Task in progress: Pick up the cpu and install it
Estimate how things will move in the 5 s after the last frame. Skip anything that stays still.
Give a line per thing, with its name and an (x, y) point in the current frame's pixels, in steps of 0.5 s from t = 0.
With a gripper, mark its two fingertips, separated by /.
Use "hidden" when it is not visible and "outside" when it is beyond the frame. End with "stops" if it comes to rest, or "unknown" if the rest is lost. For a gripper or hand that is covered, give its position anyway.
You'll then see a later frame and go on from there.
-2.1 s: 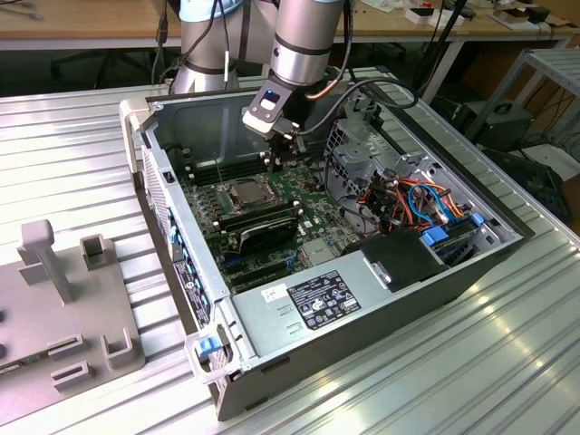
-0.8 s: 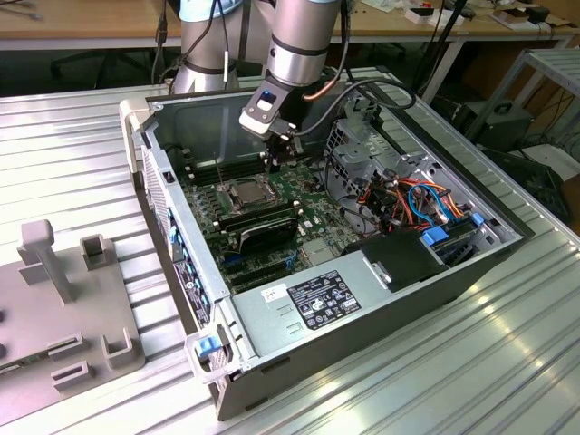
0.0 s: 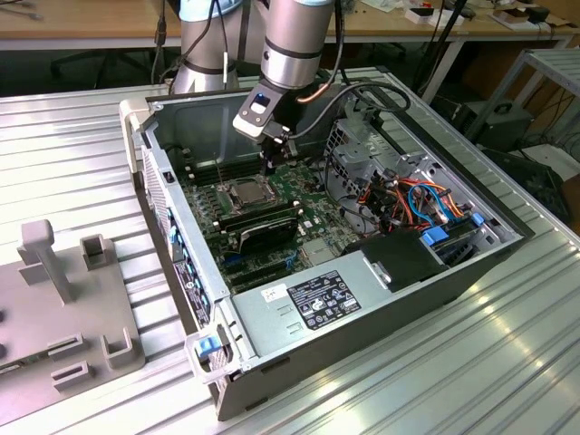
gripper: (269, 172)/(268, 172) (262, 175)/(262, 174) (255, 177)/(255, 177) (255, 177)/(255, 177) (253, 178)/(253, 177) (253, 179)/(253, 179) (248, 180)/(248, 180) (241, 187)/(240, 187) stops

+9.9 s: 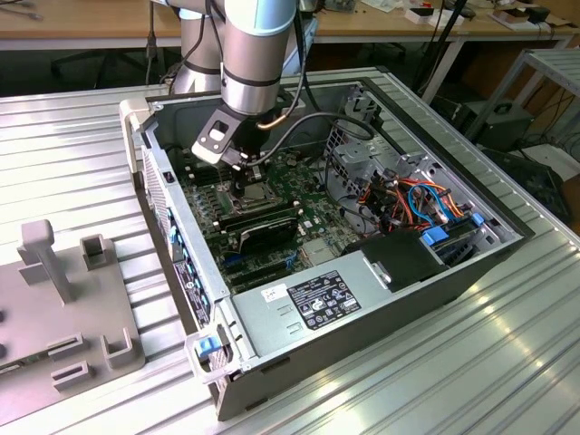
gripper: (238, 192)/(238, 192) (238, 192)/(238, 192) (238, 193)/(237, 193) (237, 194)/(237, 194) (237, 194)/(236, 194) (237, 195)/(236, 195) (237, 194)/(236, 194) (237, 191)/(237, 191) (238, 187)/(238, 187) (239, 183)/(238, 183) (239, 179)/(239, 179)

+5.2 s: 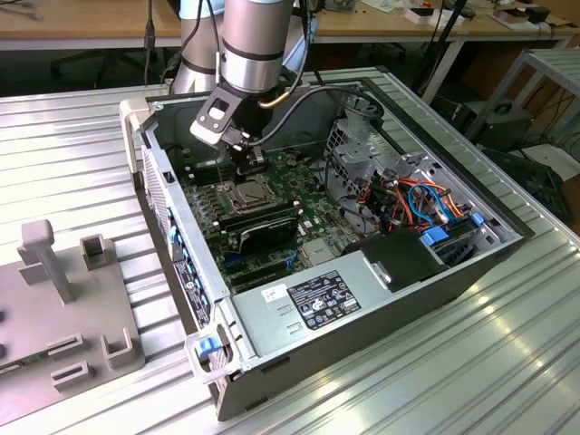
gripper: (239, 179)/(239, 179) (242, 179)/(242, 178) (250, 177)/(250, 177) (252, 177)/(252, 176) (252, 176)/(252, 176) (252, 176)/(252, 175) (254, 175)/(254, 175) stops

